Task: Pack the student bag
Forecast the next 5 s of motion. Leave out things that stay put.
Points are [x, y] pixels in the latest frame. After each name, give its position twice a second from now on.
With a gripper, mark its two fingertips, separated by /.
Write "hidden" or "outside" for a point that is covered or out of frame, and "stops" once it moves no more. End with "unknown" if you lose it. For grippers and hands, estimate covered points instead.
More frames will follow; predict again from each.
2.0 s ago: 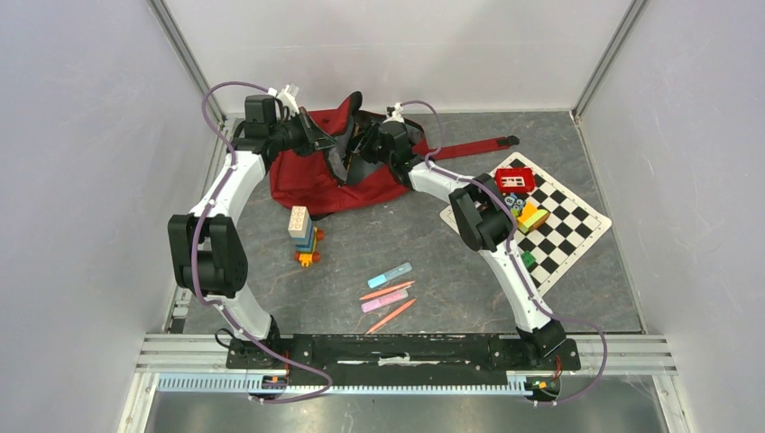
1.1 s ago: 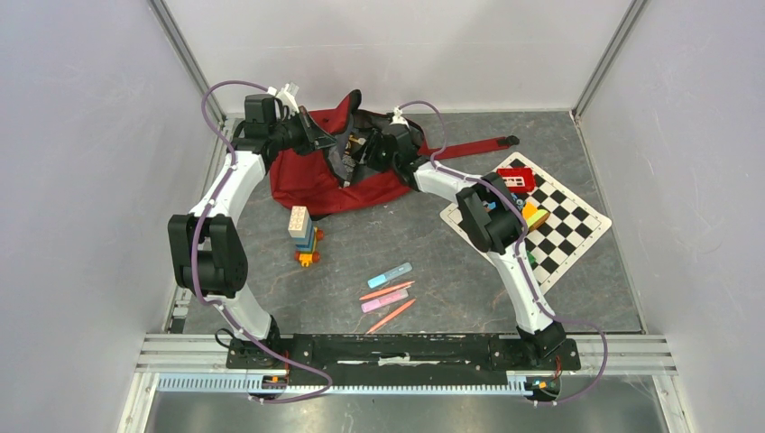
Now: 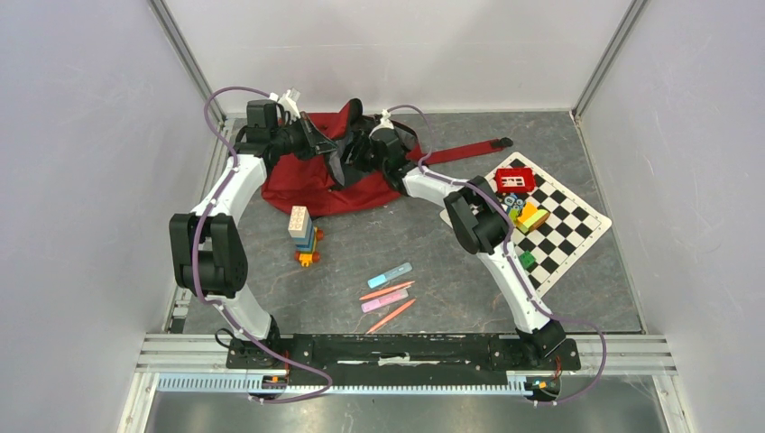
robot's left gripper: [337, 146]/[337, 146] [336, 146]/[336, 146] [349, 161]/[369, 158] [299, 157]/[325, 147] [293, 182]/[315, 165] [303, 188]/[322, 170] [317, 168]/[341, 159] [325, 169]/[352, 166] [323, 165]/[347, 163] [331, 169]/[344, 167] [337, 169]/[338, 169]
robot's right gripper: [335, 157]/[341, 159] [346, 145]/[363, 147] [404, 137]/[427, 137] [382, 165]/[403, 158] [380, 190]/[399, 189] [376, 176]/[377, 176] [378, 122]/[378, 122] [384, 143]/[388, 143] [391, 153]/[408, 149] [346, 195]/[358, 191] [341, 188]/[353, 185]

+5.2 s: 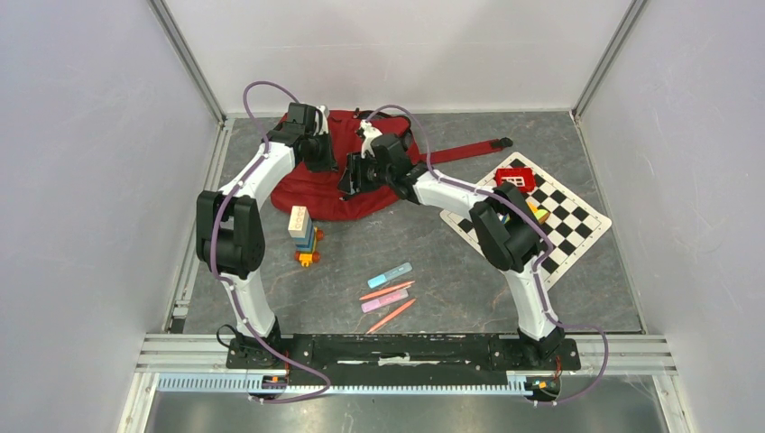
robot's right gripper: [338, 188]/[349, 186] [340, 196]/[347, 194] [340, 198]/[347, 196] [343, 196]/[343, 196] [345, 194]/[345, 194] [370, 197]/[370, 197] [339, 191]/[346, 188] [343, 198]/[348, 196] [343, 197]/[346, 196] [343, 198]/[343, 198] [349, 196]/[349, 196]

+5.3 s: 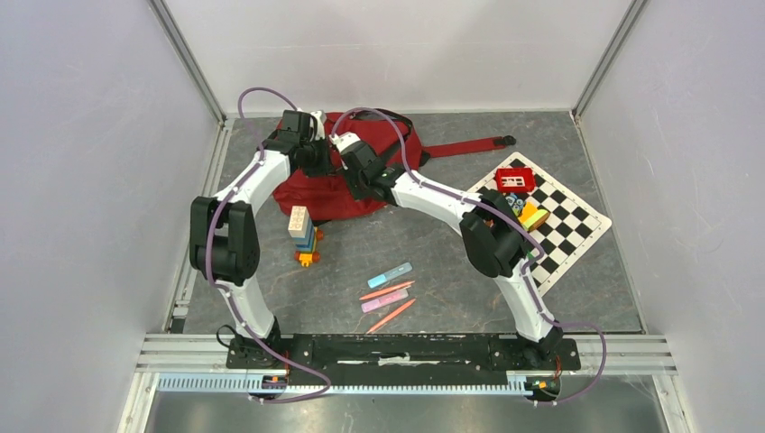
robot's left gripper: [334, 172]/[334, 172] [286, 178]/[307, 169] [284, 194]/[300, 180] [292, 184]/[296, 179] [286, 183]/[286, 183] [268, 172]/[268, 172] [264, 182]/[276, 169] [271, 186]/[279, 177] [272, 183]/[278, 176] [275, 182]/[277, 179] [275, 173]/[275, 173]
robot's right gripper: [356, 188]/[356, 188] [357, 186]/[357, 186] [356, 184]/[356, 184] [356, 184]/[356, 184] [369, 181]/[369, 181] [391, 167]/[391, 167] [353, 191]/[362, 187] [344, 198]/[351, 195] [342, 196]/[346, 194] [345, 201]/[345, 201] [351, 186]/[351, 186]

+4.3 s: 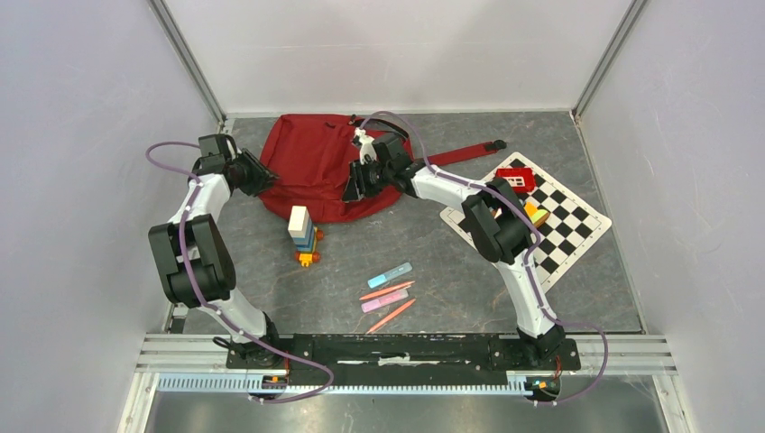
robot's left gripper: [273, 183]/[278, 177] [276, 180]/[276, 180] [279, 169]/[279, 169] [277, 173]/[277, 173] [276, 175]/[276, 175] [257, 172]/[257, 172] stops
robot's right gripper: [343, 200]/[348, 198] [347, 197]/[347, 197] [360, 175]/[360, 175] [367, 176]/[367, 176] [377, 181]/[377, 181] [398, 187]/[400, 186] [350, 198]/[360, 193] [334, 202]/[344, 198] [338, 207]/[346, 202] [347, 203]/[356, 197] [338, 203]/[346, 197]

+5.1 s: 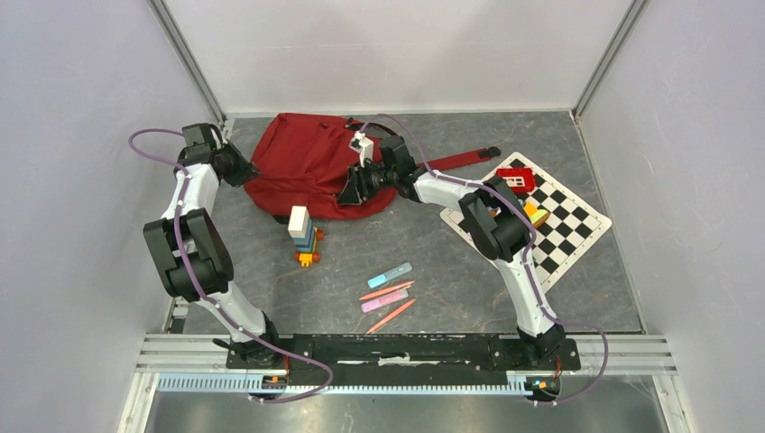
robot's left gripper: [259, 172]/[259, 172] [259, 173]/[259, 173] [259, 171]/[259, 171] [264, 159]/[264, 159] [247, 169]/[264, 152] [274, 191]/[287, 174] [276, 206]/[288, 189] [283, 194]/[283, 194] [273, 183]/[273, 183] [273, 187]/[273, 187] [258, 191]/[260, 187]
robot's right gripper: [338, 202]/[343, 198] [349, 202]/[349, 202] [360, 199]/[360, 199] [368, 190]/[368, 190] [360, 194]/[360, 194] [353, 202]/[353, 202] [356, 191]/[356, 191] [363, 187]/[363, 187] [368, 190]/[368, 190] [376, 194]/[376, 194] [365, 180]/[365, 180]

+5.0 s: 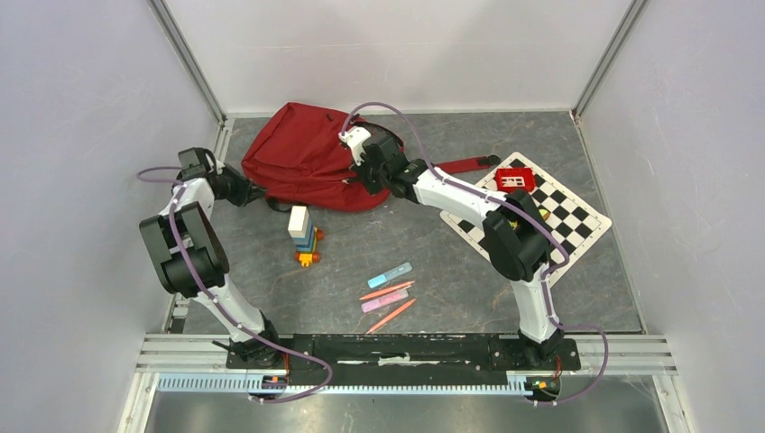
red backpack: [322, 158] [327, 160] [328, 160] [334, 159] [358, 161] [366, 161] stops
robot's left gripper: [264, 190]/[264, 190] [247, 180]/[261, 157] [275, 178]/[286, 158] [286, 161]/[286, 160] [319, 140]/[325, 134] [299, 148]/[322, 133] [325, 186]/[346, 173] [331, 185]/[343, 178] [337, 182]/[337, 182] [333, 175]/[333, 175] [323, 159]/[323, 159]
robot's right gripper: [365, 180]/[365, 180] [379, 165]/[399, 152] [399, 152]/[419, 150] [387, 150]/[387, 150] [415, 186]/[416, 185] [407, 178]/[425, 169] [356, 208]/[367, 192] [359, 211]/[366, 201] [360, 203]/[360, 203] [367, 205]/[367, 205] [379, 202]/[379, 202]

